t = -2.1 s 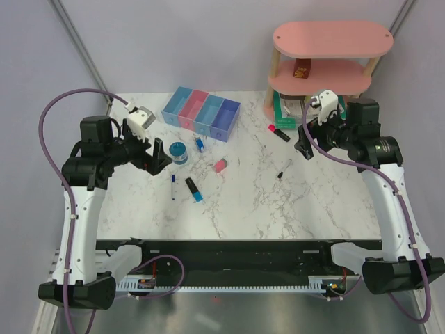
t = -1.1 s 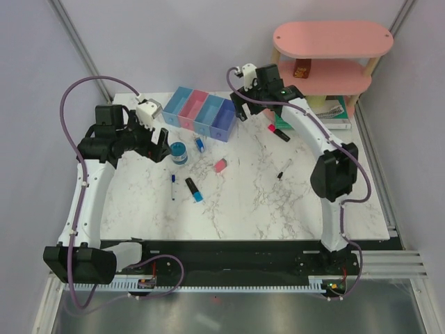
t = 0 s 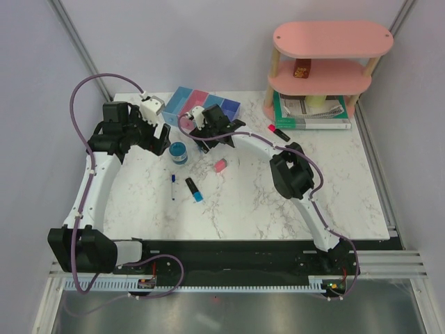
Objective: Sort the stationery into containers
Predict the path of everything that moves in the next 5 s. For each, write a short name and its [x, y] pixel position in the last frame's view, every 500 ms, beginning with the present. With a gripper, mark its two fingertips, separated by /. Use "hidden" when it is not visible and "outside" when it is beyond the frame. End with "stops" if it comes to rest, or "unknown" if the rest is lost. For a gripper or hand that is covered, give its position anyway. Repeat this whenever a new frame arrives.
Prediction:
four-compartment blue and pink organizer: [201, 113] [201, 113] [201, 113] [201, 113] [201, 113] [201, 113] [201, 113] [201, 114] [205, 117] [218, 129] [235, 142]
robot's left gripper: [149, 130]/[169, 143] [150, 131]/[169, 144] [150, 136]/[169, 149] [151, 138]/[170, 151] [149, 138]/[168, 149] [156, 105]/[174, 115] [175, 98]/[190, 107] [178, 104]/[187, 111] [187, 114]/[190, 116] [200, 126]/[203, 128] [215, 140]/[221, 144]
robot's right gripper: [200, 148]/[210, 138] [196, 149]/[206, 139] [196, 148]/[206, 140] [200, 142]/[204, 139] [203, 137]/[206, 134] [220, 113]/[224, 110] [246, 103]/[250, 100] stops

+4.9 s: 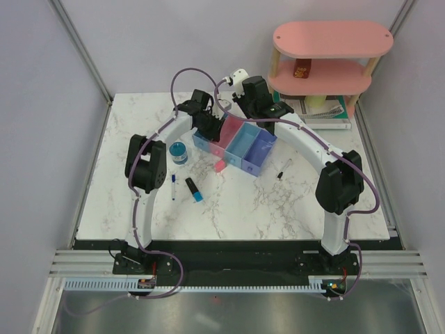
robot's left gripper: [216, 138]/[219, 141] [203, 133]/[215, 138] [197, 121]/[209, 127] [201, 153]/[210, 162] [207, 163]/[215, 173] [212, 165]/[219, 174] [216, 162]/[224, 171] [222, 167]/[224, 169] [216, 156]/[219, 159] [200, 114]/[203, 116] [205, 126]/[207, 128]
robot's right gripper: [247, 106]/[251, 103] [247, 105]/[252, 102] [235, 105]/[239, 102] [215, 114]/[219, 111] [210, 116]/[214, 114] [211, 116]/[214, 114] [211, 118]/[217, 114] [222, 113]/[229, 108] [236, 105]/[245, 100] [247, 127]/[253, 123] [246, 127]/[252, 124]

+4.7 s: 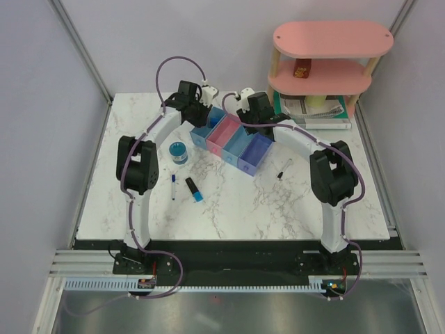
robot's left gripper: [202, 121]/[205, 124] [204, 130]/[207, 132] [205, 132]/[211, 137] [203, 135]/[210, 140] [202, 139]/[208, 144] [212, 150]/[219, 155] [209, 147]/[215, 153] [206, 140]/[213, 145] [207, 136]/[214, 142] [208, 133]/[215, 138] [208, 130]/[215, 136]
robot's right gripper: [246, 127]/[253, 123] [246, 128]/[251, 125] [241, 133]/[247, 130] [237, 136]/[242, 132] [237, 132]/[242, 129] [236, 128]/[241, 125] [238, 133]/[243, 129] [243, 136]/[248, 133] [241, 139]/[246, 135] [243, 146]/[247, 142] [241, 148]/[246, 143]

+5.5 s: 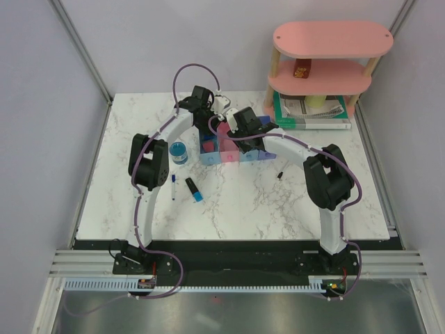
black highlighter with pink cap: hidden hidden hidden hidden [279, 133] [279, 133] [279, 133] [279, 133] [281, 135] [290, 146] [294, 139]
robot's left gripper: [208, 129]/[215, 135] [210, 130]/[216, 136] [209, 129]/[215, 136] [207, 135]/[214, 141] [203, 127]/[211, 135] [185, 115]/[201, 128] [170, 112]/[189, 126] [167, 113]/[185, 127] [163, 117]/[181, 131] [162, 130]/[180, 144] [167, 146]/[179, 164]
robot's right gripper: [240, 148]/[245, 144] [241, 149]/[245, 145] [241, 150]/[245, 145] [236, 149]/[241, 144] [250, 138]/[261, 128] [288, 131]/[302, 119] [285, 141]/[296, 132] [282, 142]/[291, 134] [282, 138]/[285, 135] [293, 151]/[296, 148] [304, 148]/[308, 146]

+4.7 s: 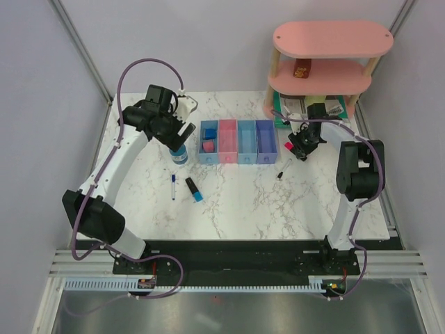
black highlighter with pink cap: [295, 151] [294, 134] [285, 124] [270, 123] [265, 133] [263, 136] [262, 137] [263, 142] stops
black highlighter with blue cap: [194, 189] [194, 189] [194, 189] [194, 189] [194, 189] [194, 189] [194, 189] hidden hidden hidden [266, 135]
robot's left gripper: [163, 132]/[181, 146] [172, 151]/[180, 172] [197, 161]/[184, 181] [200, 173]/[185, 189] [199, 179]/[186, 193] [197, 182]/[189, 191] [196, 185]/[190, 191] [195, 186]/[191, 191] [206, 178]/[202, 183] [235, 145]/[234, 151] [263, 139]/[265, 141]
robot's right gripper: [298, 156]/[301, 154] [303, 142]/[307, 139] [282, 134]/[287, 132] [270, 132]/[274, 130] [264, 140]/[268, 139] [262, 143]/[266, 142] [262, 143]/[266, 142] [259, 144]/[269, 141] [264, 136]/[275, 132] [293, 130]/[307, 128] [287, 170]/[299, 168]

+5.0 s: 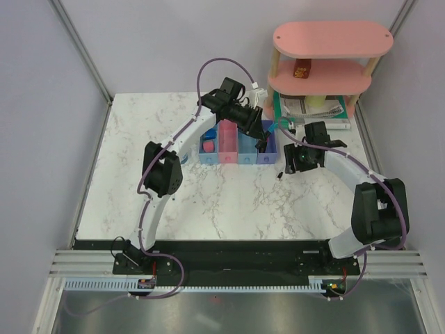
white pen with black cap: [284, 169] [284, 169] [284, 169] [284, 169] [284, 169] [284, 169] hidden hidden hidden [257, 127] [242, 132]
robot's left gripper: [264, 138]/[266, 140] [267, 130]/[270, 132] [263, 131]/[267, 132] [263, 132]/[267, 134] [260, 131]/[266, 133] [249, 120]/[255, 122] [210, 121]/[217, 128] [189, 132]/[193, 152] [186, 157]/[175, 174] [183, 170]/[172, 186] [181, 170]/[170, 185]
robot's right gripper: [286, 171]/[298, 169] [281, 177]/[293, 174] [277, 175]/[289, 172] [276, 176]/[287, 173] [276, 175]/[286, 172] [277, 174]/[284, 171] [281, 176]/[283, 175] [292, 172]/[293, 171] [289, 144]/[291, 143] [253, 136]/[255, 135] [243, 136]/[245, 136]

